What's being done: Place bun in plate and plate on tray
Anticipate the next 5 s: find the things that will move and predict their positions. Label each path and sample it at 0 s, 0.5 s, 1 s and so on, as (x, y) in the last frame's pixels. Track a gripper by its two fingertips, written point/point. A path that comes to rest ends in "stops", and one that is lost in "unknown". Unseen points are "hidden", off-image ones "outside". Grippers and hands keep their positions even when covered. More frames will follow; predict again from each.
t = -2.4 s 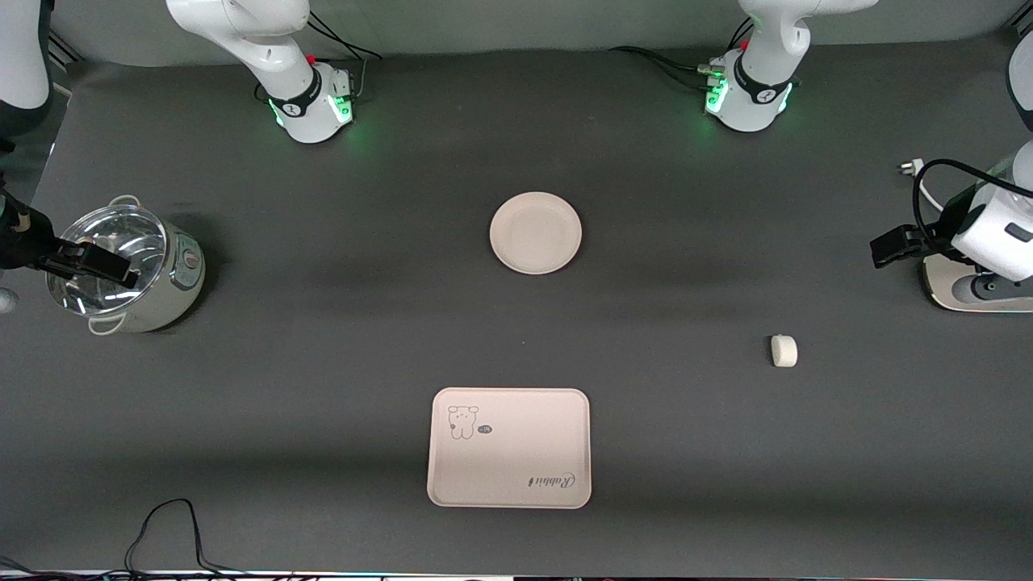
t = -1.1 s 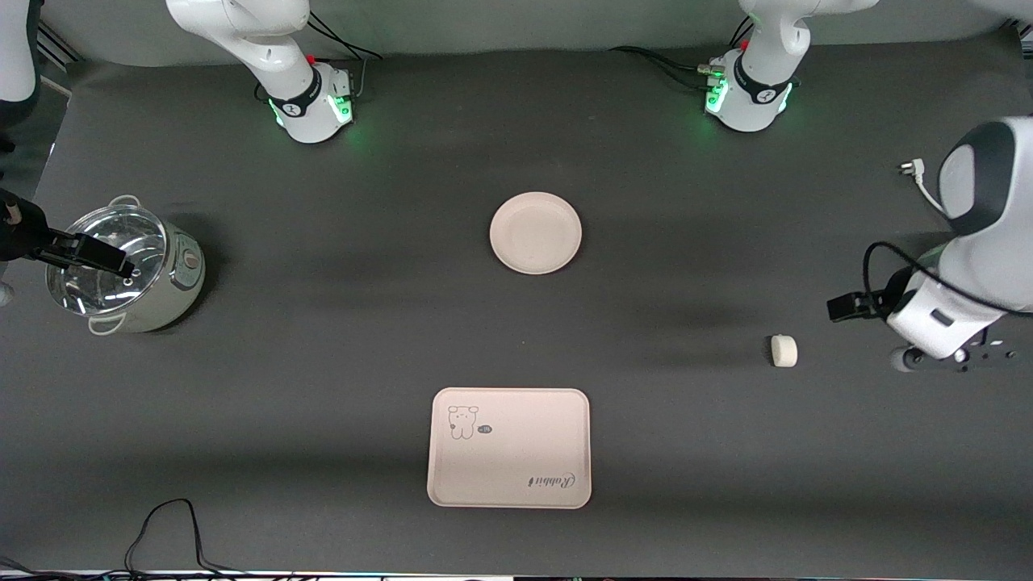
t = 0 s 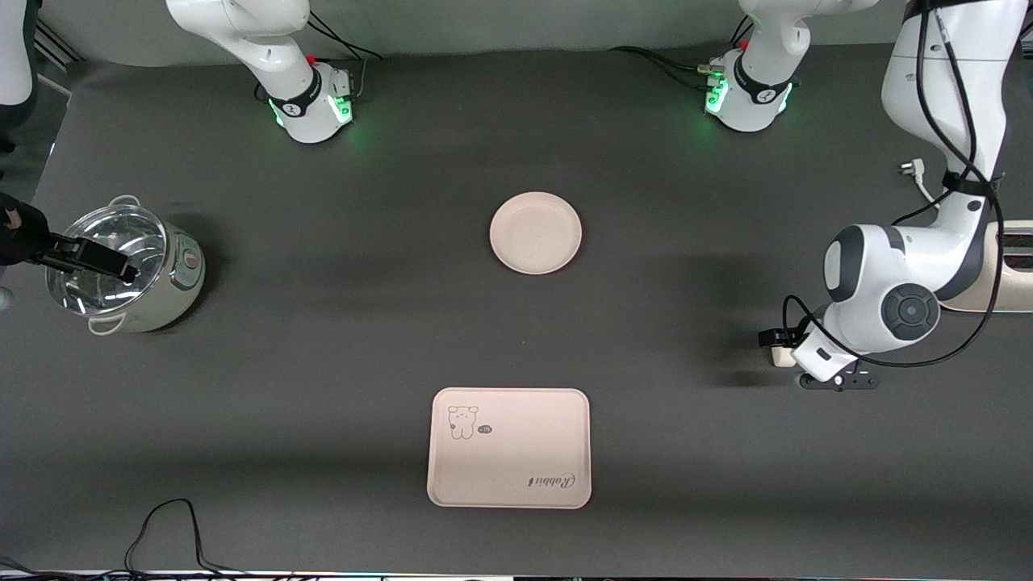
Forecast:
small white bun: (784, 350) (784, 350) (784, 350) (786, 352) (790, 341) (749, 305) (686, 278) hidden hidden hidden hidden
robot's left gripper: (768, 343)/(814, 342) (760, 348)/(802, 348) (769, 349)/(794, 349) (774, 353)/(796, 354) (781, 346)/(796, 347) (754, 299)/(772, 299) (636, 268)/(654, 266) (548, 249)/(565, 247) (524, 238)/(539, 236) (527, 220)/(542, 218) (512, 217)/(549, 211)
robot's right gripper: (77, 268)/(132, 277) (81, 280)/(135, 289) (80, 284)/(133, 294) (83, 285)/(135, 295) (83, 285)/(135, 295) (82, 286)/(135, 295) (82, 286)/(134, 295) (76, 287)/(130, 296) (94, 279)/(150, 280) (115, 273)/(170, 268) (204, 297)/(256, 286)

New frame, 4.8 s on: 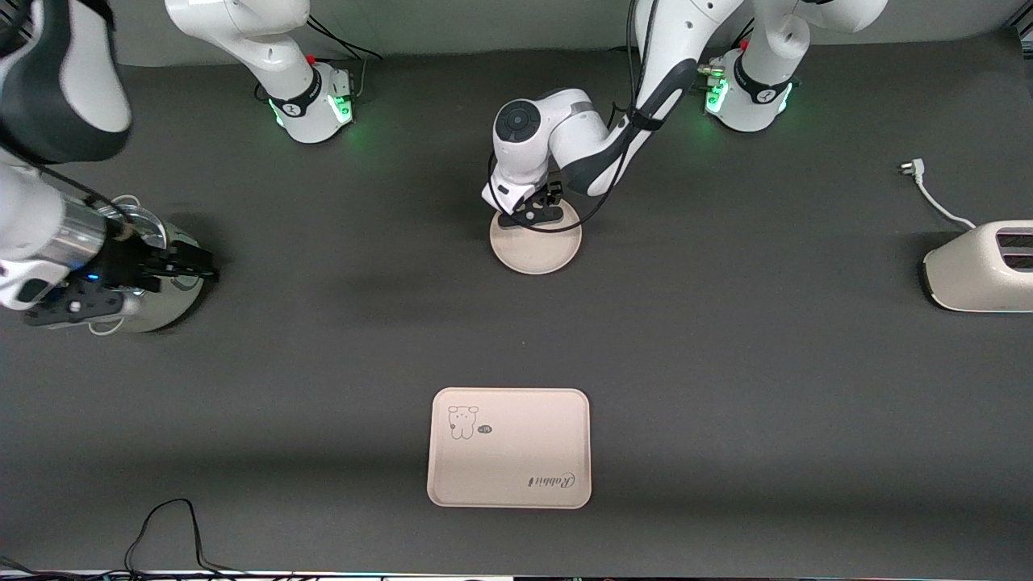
small white bun: hidden (526, 215) (526, 215) (526, 215) (526, 215) (526, 215) (527, 217) (529, 223) (531, 229) (537, 238) (548, 257)
round beige plate: (536, 232) (536, 232) (536, 232) (536, 232) (536, 232) (536, 232) (536, 235) (537, 240) (539, 248) (544, 257) (552, 279)
robot's left gripper: (515, 213)/(542, 209) (529, 238)/(571, 229) (665, 282)/(722, 274) (766, 300)/(829, 296) (783, 291)/(846, 289) (773, 287)/(837, 285) (775, 286)/(839, 285) (775, 287)/(839, 286) (775, 288)/(839, 287) (772, 284)/(836, 283) (785, 281)/(848, 277)
robot's right gripper: (164, 287)/(217, 278) (272, 289)/(319, 280) (385, 271)/(429, 267) (441, 262)/(480, 263) (465, 252)/(500, 251) (481, 243)/(505, 242) (490, 246)/(497, 246) (493, 249)/(497, 249) (493, 252)/(497, 251) (498, 259)/(501, 259) (509, 270)/(511, 270)

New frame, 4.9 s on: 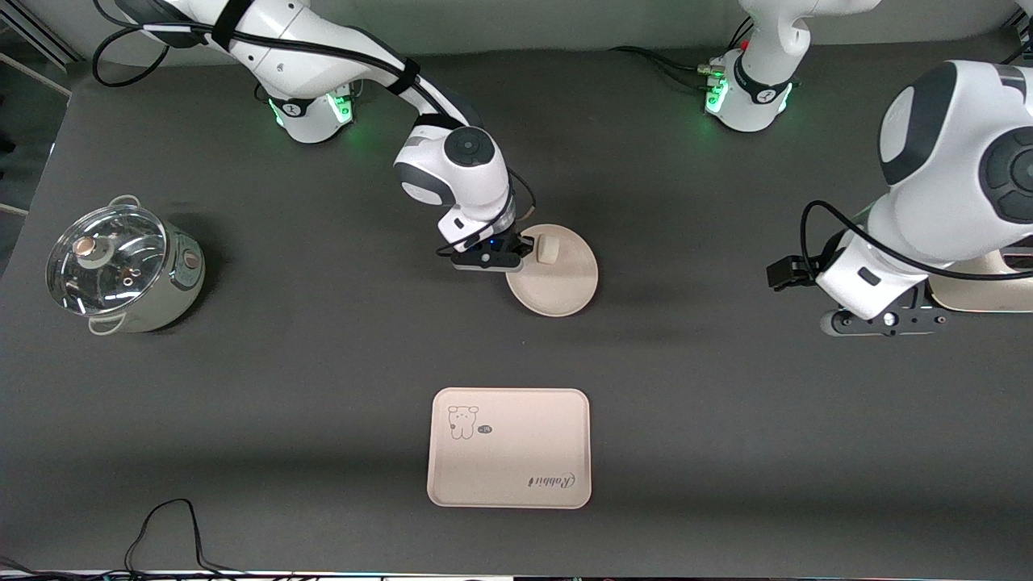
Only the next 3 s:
small white bun: (547, 249) (552, 286) (514, 363) (493, 422) stops
round beige plate: (550, 270) (557, 310) (518, 389) (496, 450) stops
robot's left gripper: (779, 285)/(842, 282) (805, 265)/(870, 259) (811, 265)/(875, 259) (842, 261)/(907, 252) (888, 243)/(954, 234) (879, 241)/(946, 235) (876, 241)/(942, 235)
robot's right gripper: (506, 266)/(508, 266) (503, 306)/(506, 306) (448, 405)/(451, 405) (444, 444)/(446, 444) (446, 449)/(454, 449) (409, 444)/(450, 447) (251, 385)/(309, 387)

